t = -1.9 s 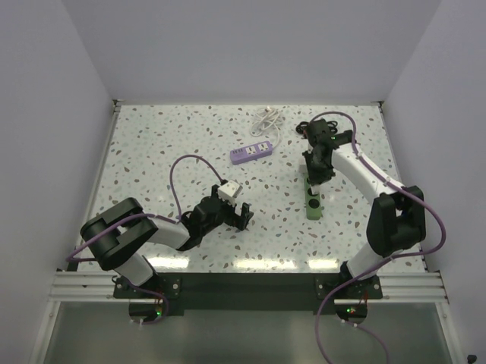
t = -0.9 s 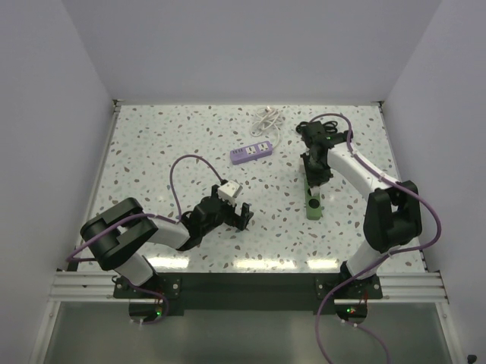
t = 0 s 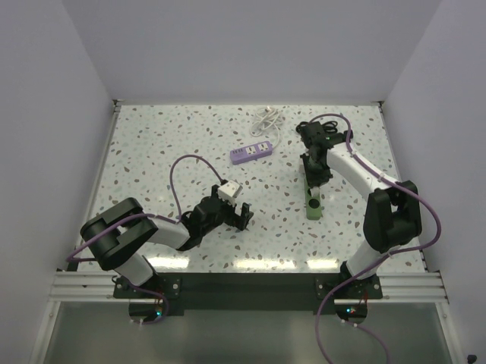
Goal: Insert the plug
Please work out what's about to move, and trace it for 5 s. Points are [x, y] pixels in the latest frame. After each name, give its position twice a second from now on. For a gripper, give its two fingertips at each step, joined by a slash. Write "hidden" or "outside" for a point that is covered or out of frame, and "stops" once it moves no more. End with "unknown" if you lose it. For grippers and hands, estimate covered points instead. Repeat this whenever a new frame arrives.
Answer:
white plug adapter: [314, 189] [314, 190] [315, 190] [318, 189] [315, 189] [301, 181] [284, 180] [275, 181] [272, 182] [267, 192] [263, 200]
robot's left gripper: [233, 199]/[253, 212] [233, 200]/[253, 212] [233, 200]/[253, 212] [233, 200]/[252, 212] [232, 198]/[252, 211] [231, 191]/[250, 205] [254, 175]/[270, 193] [266, 173]/[275, 192] [272, 180]/[275, 189] [266, 196]/[266, 201] [265, 208]/[264, 211]
robot's right gripper: [313, 186]/[317, 185] [314, 187]/[318, 186] [314, 187]/[318, 186] [314, 187]/[319, 186] [314, 187]/[318, 186] [298, 173]/[302, 172] [282, 181]/[285, 179] [276, 181]/[278, 178] [274, 183]/[276, 180] [268, 192]/[270, 189] [265, 194]/[269, 183]

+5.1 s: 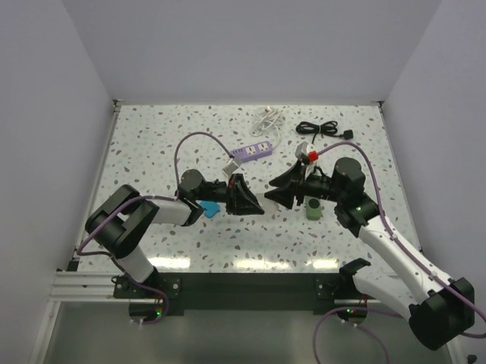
white plug adapter: [263, 201] [264, 194] [264, 191] [265, 192] [277, 182] [297, 172] [311, 184] [315, 186] stops
robot's left gripper: [265, 208]/[264, 211] [265, 204]/[264, 206] [265, 201]/[265, 204] [263, 202]/[263, 204] [262, 186]/[260, 207] [224, 139]/[245, 150] [212, 139]/[236, 147] stops
robot's right gripper: [265, 194]/[269, 182] [264, 199]/[269, 187] [263, 195]/[264, 191] [263, 195]/[263, 191] [275, 181]/[277, 177] [294, 174]/[299, 173] [309, 182]/[314, 181] [313, 184]/[317, 184] stops

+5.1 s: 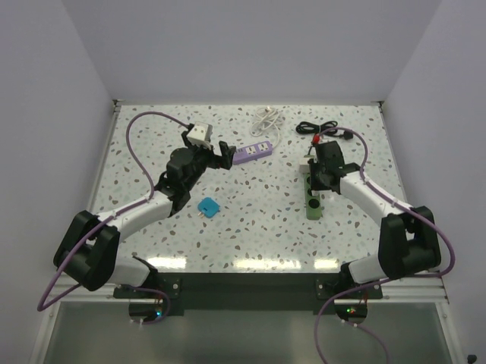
white plug adapter: [315, 187] [314, 188] [314, 188] [312, 188] [310, 188] [308, 188] [302, 188] stops
green power strip: [312, 188] [312, 188] [312, 188] [311, 188] [310, 188] [307, 187] [301, 188] stops
white cube charger: [307, 165] [307, 165] [307, 165] [305, 165] [303, 165] [300, 165] [293, 165] stops
robot's left gripper: [210, 139]/[234, 146] [210, 140]/[234, 146] [209, 139]/[233, 145] [208, 139]/[232, 146] [206, 139]/[231, 146] [204, 142]/[229, 148] [204, 142]/[229, 149] [203, 141]/[228, 148] [205, 144]/[230, 150] [204, 145]/[229, 151] [195, 145]/[221, 148]
robot's right gripper: [312, 185]/[317, 185] [311, 185]/[316, 185] [311, 185]/[315, 185] [308, 187]/[313, 187] [308, 188]/[312, 187] [303, 187]/[307, 187] [297, 188]/[302, 187] [298, 188]/[303, 188] [297, 189]/[302, 189] [294, 196]/[309, 195] [287, 166]/[309, 161]

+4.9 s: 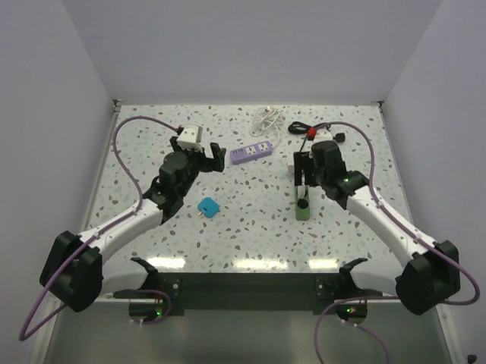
blue plug adapter: [208, 207] [208, 207] [208, 207] [208, 207] hidden hidden [238, 199] [238, 201] [241, 205] [242, 203] [233, 180]
robot's left gripper: [198, 144]/[224, 148] [178, 167]/[204, 164] [162, 179]/[187, 171] [160, 180]/[185, 172] [160, 180]/[185, 173] [175, 177]/[199, 175] [201, 176]/[221, 184] [226, 189]/[238, 201] [238, 198]/[242, 202] [242, 199]/[244, 202] [229, 173]/[232, 176]
robot's right gripper: [296, 174]/[318, 171] [239, 198]/[252, 184] [214, 218]/[223, 201] [205, 217]/[215, 198] [204, 214]/[212, 200] [225, 212]/[233, 198] [236, 206]/[246, 191] [236, 210]/[244, 193] [238, 211]/[245, 194] [238, 210]/[250, 188] [245, 171]/[268, 155]

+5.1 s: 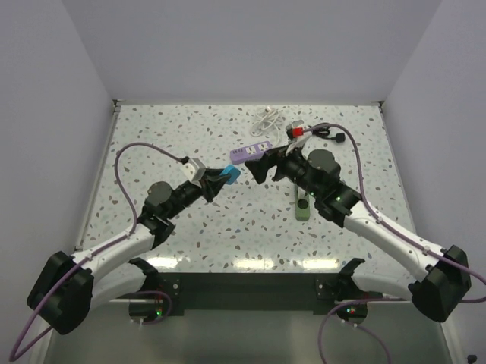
blue plug adapter: [231, 174] [232, 176] [234, 174] [233, 173] [238, 162] [251, 138] hidden hidden hidden [263, 147] [263, 147]
robot's left gripper: [227, 171]/[230, 174] [233, 172]/[236, 176] [231, 169]/[234, 173] [230, 169]/[234, 172] [225, 165]/[237, 176] [216, 150]/[237, 162] [217, 158]/[237, 169] stops
robot's right gripper: [245, 162]/[267, 151] [230, 170]/[247, 163] [225, 171]/[239, 165] [228, 170]/[237, 166] [243, 156]/[253, 154] [248, 133]/[262, 129] [256, 136]/[271, 130] [258, 138]/[274, 131] [259, 140]/[274, 133] [260, 143]/[275, 136] [258, 144]/[273, 136]

